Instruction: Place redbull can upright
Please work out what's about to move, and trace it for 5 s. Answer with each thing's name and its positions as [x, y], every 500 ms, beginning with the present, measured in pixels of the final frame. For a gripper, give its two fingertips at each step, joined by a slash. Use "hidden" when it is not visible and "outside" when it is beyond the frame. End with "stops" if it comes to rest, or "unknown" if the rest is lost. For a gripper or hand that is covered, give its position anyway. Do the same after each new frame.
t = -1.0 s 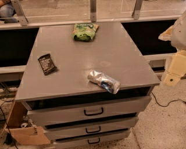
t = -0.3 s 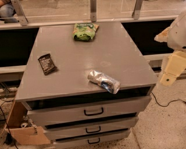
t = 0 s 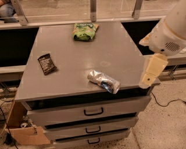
silver and blue Red Bull can: [104, 81] [104, 81] [104, 81] [104, 81] [104, 81] [105, 77] [108, 67] [108, 57] [109, 47] [106, 41] [107, 42]
robot gripper: [144, 87]/[139, 43] [121, 85]/[122, 47] [102, 86]/[109, 53] [93, 89]/[103, 61] [91, 87]/[100, 67] [92, 80]/[98, 68] [94, 69]/[100, 56] [95, 56]/[100, 46] [97, 44]/[100, 36] [94, 37]/[98, 29] [96, 37]/[100, 29]

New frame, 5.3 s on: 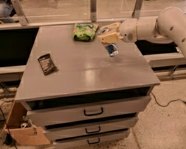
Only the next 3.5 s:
silver and blue Red Bull can: [108, 42] [111, 43] [113, 44] [114, 45] [116, 48] [117, 49] stops
robot gripper: [98, 38]/[101, 29] [102, 37]/[106, 28] [105, 38]/[109, 28] [107, 39]/[112, 29] [109, 41]/[114, 32] [110, 47]/[117, 36] [120, 55]/[130, 37] [128, 62]/[142, 35]

